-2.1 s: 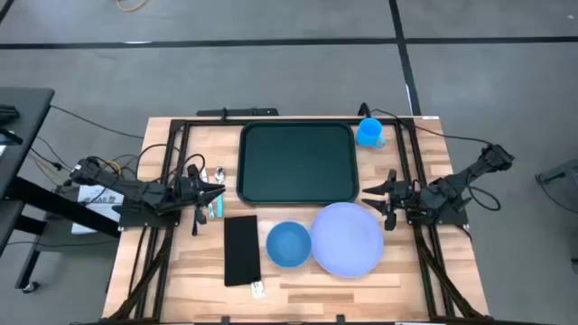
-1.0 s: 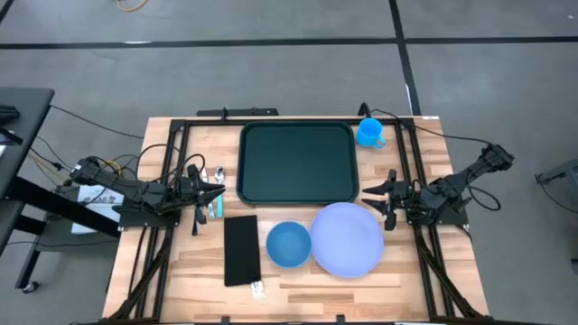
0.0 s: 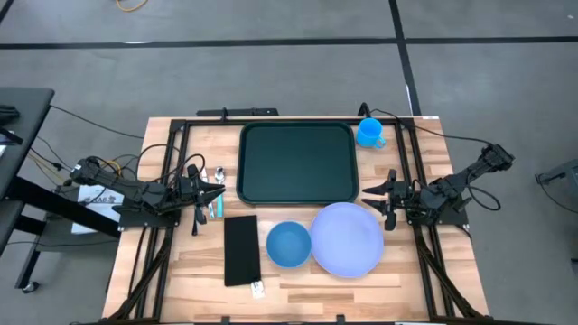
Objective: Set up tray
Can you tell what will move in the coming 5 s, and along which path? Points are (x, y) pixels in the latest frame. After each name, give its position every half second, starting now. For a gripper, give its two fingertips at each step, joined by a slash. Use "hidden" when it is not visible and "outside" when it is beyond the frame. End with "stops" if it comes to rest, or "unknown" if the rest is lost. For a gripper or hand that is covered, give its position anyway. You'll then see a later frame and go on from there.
robot's right gripper: (362, 199)/(363, 191) (362, 199)/(363, 191) (362, 199)/(363, 191) (362, 199)/(363, 191) (362, 193)/(363, 186) (360, 187)/(361, 180) (370, 149)/(376, 145) (380, 148)/(386, 145) (384, 146)/(391, 144) (382, 144)/(388, 139) (381, 145)/(386, 140)

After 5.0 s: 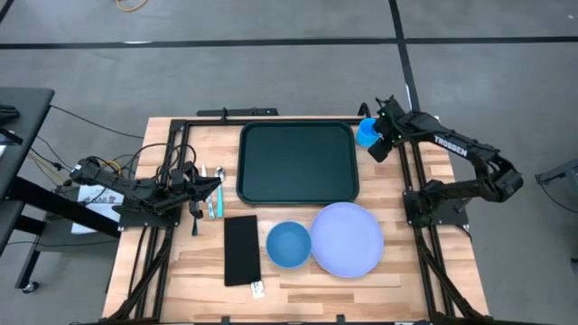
blue mug: (370, 133) (370, 133) (370, 133) (370, 133) (370, 133) (370, 133) (370, 133) (370, 133) (371, 132) (372, 129) (360, 122)
robot's right gripper: (381, 145)/(386, 140) (379, 144)/(387, 137) (380, 144)/(387, 137) (379, 148)/(386, 141) (378, 150)/(385, 143) (379, 147)/(387, 141) (378, 147)/(386, 140) (379, 144)/(384, 140) (380, 143)/(382, 141) (381, 142)/(383, 141) (371, 132)/(373, 131)

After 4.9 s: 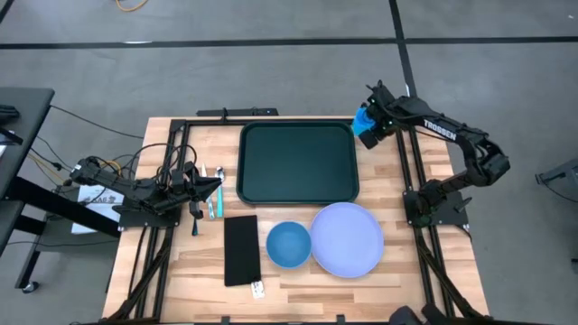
blue mug: (365, 121) (342, 125) (332, 136) stops
robot's right gripper: (376, 134)/(377, 133) (355, 136)/(356, 134) (345, 145)/(346, 143) (344, 147)/(346, 145) (344, 147)/(346, 144) (346, 147)/(348, 144) (344, 148)/(347, 143) (344, 148)/(350, 138) (349, 152)/(355, 142) (357, 200)/(361, 188) (362, 222)/(368, 211)

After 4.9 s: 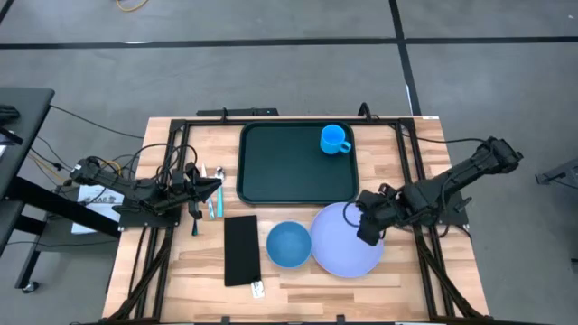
lavender plate: (347, 239) (347, 239) (347, 239) (348, 239) (349, 241) (354, 243) (347, 223) (330, 194) (315, 177) (308, 174) (307, 168)
robot's right gripper: (361, 222)/(366, 210) (371, 222)/(378, 211) (362, 220)/(367, 208) (369, 217)/(374, 207) (367, 219)/(370, 213) (372, 216)/(372, 215) (369, 194)/(369, 194) (358, 166)/(358, 166) (337, 156)/(337, 156) (331, 156)/(331, 156) (332, 151)/(332, 151)

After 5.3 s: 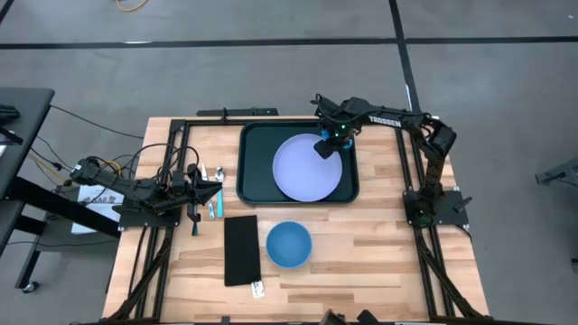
robot's right gripper: (333, 151)/(333, 151) (333, 150)/(333, 150) (333, 150)/(333, 150) (332, 150)/(333, 149) (332, 150)/(334, 148) (331, 155)/(333, 153) (332, 159)/(333, 157) (323, 182)/(324, 179) (305, 214)/(306, 209) (302, 224)/(301, 214) (296, 225)/(295, 216)

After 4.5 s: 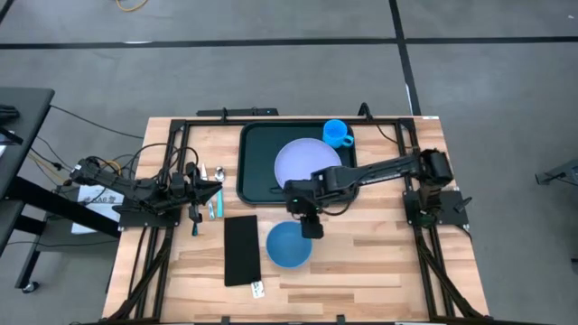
blue bowl: (289, 244) (289, 244) (289, 245) (289, 246) (295, 245) (297, 243) (295, 224) (299, 185) (303, 160) (306, 152) (309, 159)
robot's right gripper: (302, 224)/(301, 214) (296, 225)/(295, 216) (294, 232)/(294, 223) (295, 230)/(295, 223) (295, 226)/(295, 226) (298, 223)/(298, 223) (295, 204)/(295, 204) (301, 166)/(301, 166) (313, 132)/(313, 132) (313, 138)/(313, 138) (316, 146)/(316, 145)

